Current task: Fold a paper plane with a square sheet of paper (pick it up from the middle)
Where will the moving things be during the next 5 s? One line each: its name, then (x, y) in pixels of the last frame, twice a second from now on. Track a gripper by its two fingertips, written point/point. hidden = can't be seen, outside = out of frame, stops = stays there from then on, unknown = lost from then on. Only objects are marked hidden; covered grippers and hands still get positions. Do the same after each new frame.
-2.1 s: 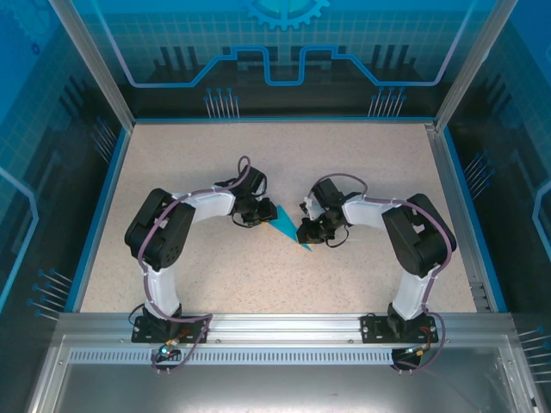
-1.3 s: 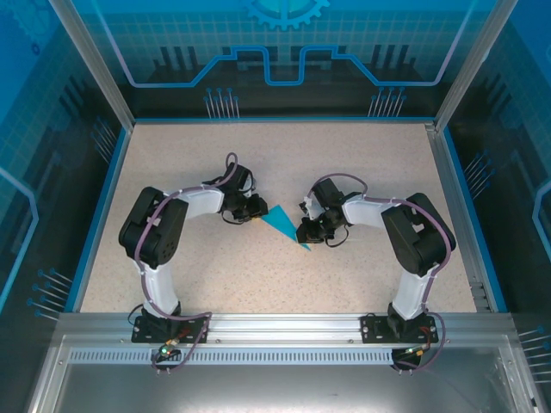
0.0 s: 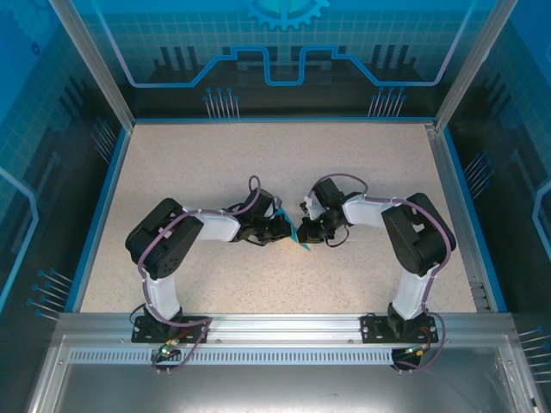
robot's left gripper: (289, 234)/(290, 233) (279, 227)/(280, 226) (264, 218)/(265, 217) (249, 205)/(251, 204) (280, 220)/(282, 219) (275, 222)/(277, 222) stops
robot's right gripper: (300, 243)/(300, 243) (300, 243)/(301, 243) (300, 243)/(301, 243) (299, 243)/(300, 243) (298, 242)/(299, 242) (298, 242)/(300, 242) (289, 230)/(293, 229) (283, 234)/(284, 234) (292, 236)/(292, 236) (306, 238)/(308, 238) (287, 226)/(289, 227)

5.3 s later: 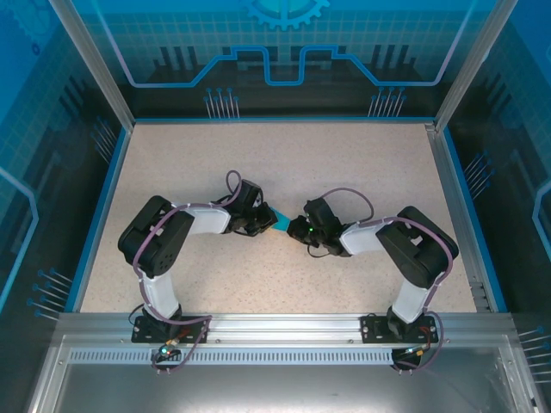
robot's left gripper: (272, 223)/(274, 222) (272, 223)/(274, 222) (272, 223)/(274, 222) (272, 223)/(274, 222) (272, 223)/(274, 222) (262, 222)/(266, 220) (255, 223)/(260, 220) (239, 226)/(246, 221) (228, 227)/(241, 220) (222, 230)/(244, 219) (221, 230)/(245, 218)
robot's right gripper: (290, 229)/(291, 229) (304, 229)/(305, 230) (321, 230)/(322, 231) (298, 220)/(299, 220) (296, 226)/(297, 227) (296, 227)/(296, 227) (296, 226)/(296, 226) (294, 225)/(298, 227) (285, 206)/(297, 203) (281, 224)/(289, 220) (282, 224)/(291, 220)

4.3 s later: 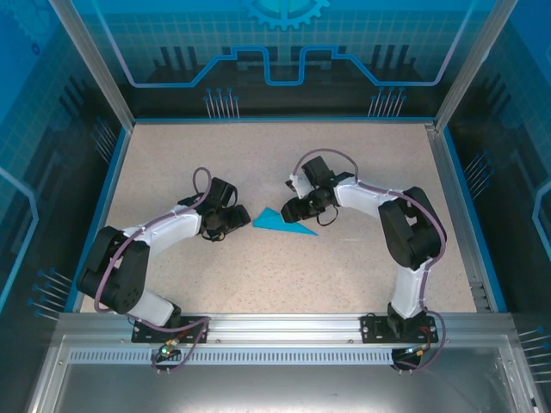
blue paper plane: (279, 222) (279, 222) (279, 222) (280, 221) (286, 218) (302, 206) (298, 212) (293, 217) stops
robot's left gripper: (223, 231)/(243, 221) (222, 230)/(245, 218) (221, 230)/(245, 218) (220, 231)/(245, 218) (220, 231)/(245, 219) (221, 232)/(246, 219) (222, 231)/(246, 218) (236, 232)/(257, 220) (272, 225)/(289, 221) (279, 228)/(283, 227) (286, 217)/(286, 217)
robot's right gripper: (284, 219)/(294, 215) (281, 226)/(289, 223) (283, 222)/(292, 218) (284, 223)/(287, 222) (292, 208)/(293, 208) (298, 205)/(299, 205) (278, 224)/(284, 223) (280, 219)/(298, 218) (306, 220)/(329, 225) (305, 218)/(328, 224) (308, 212)/(330, 219)

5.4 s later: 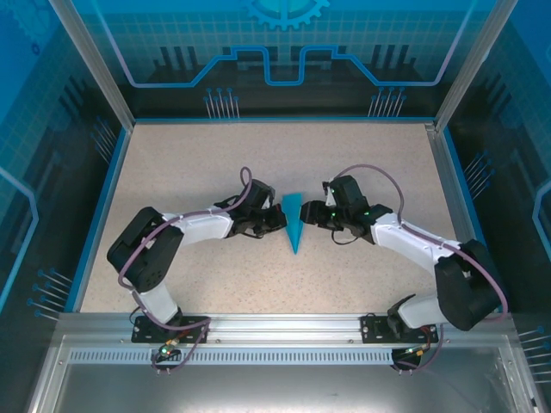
blue paper plane: (293, 218) (290, 219) (288, 220) (286, 221) (285, 221) (285, 221) (291, 219) (294, 218) (293, 209) (292, 195) (293, 193)
robot's left gripper: (284, 223)/(284, 223) (278, 226)/(279, 226) (276, 228)/(276, 228) (276, 228)/(276, 228) (277, 226)/(277, 226) (278, 226)/(278, 226) (259, 225)/(269, 218) (241, 234)/(256, 226) (230, 237)/(253, 225) (218, 236)/(244, 222) (217, 237)/(243, 224)
robot's right gripper: (302, 214)/(315, 217) (286, 218)/(297, 220) (285, 222)/(297, 224) (281, 229)/(293, 230) (281, 234)/(291, 235) (287, 235)/(292, 235) (295, 228)/(296, 228) (296, 230)/(301, 230) (298, 229)/(299, 228) (297, 197)/(298, 197) (298, 202)/(301, 202)

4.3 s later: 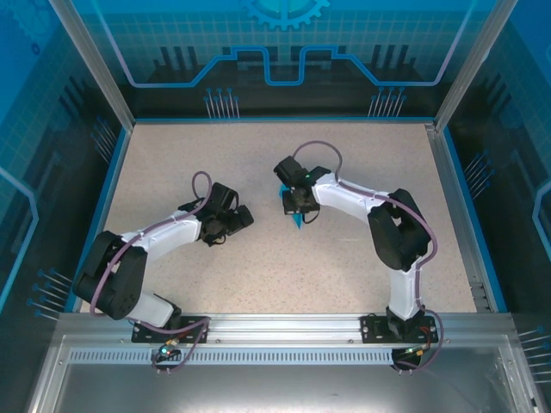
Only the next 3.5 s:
robot's left gripper: (220, 235)/(245, 221) (217, 237)/(243, 224) (217, 237)/(243, 224) (205, 212)/(232, 197) (158, 210)/(188, 198) (169, 202)/(198, 198) (178, 198)/(206, 196) (179, 195)/(207, 193)
robot's right gripper: (297, 208)/(298, 208) (299, 202)/(301, 201) (298, 202)/(301, 202) (295, 166)/(322, 165) (369, 194)/(401, 199) (367, 201)/(398, 201) (363, 196)/(392, 195) (361, 193)/(390, 192)

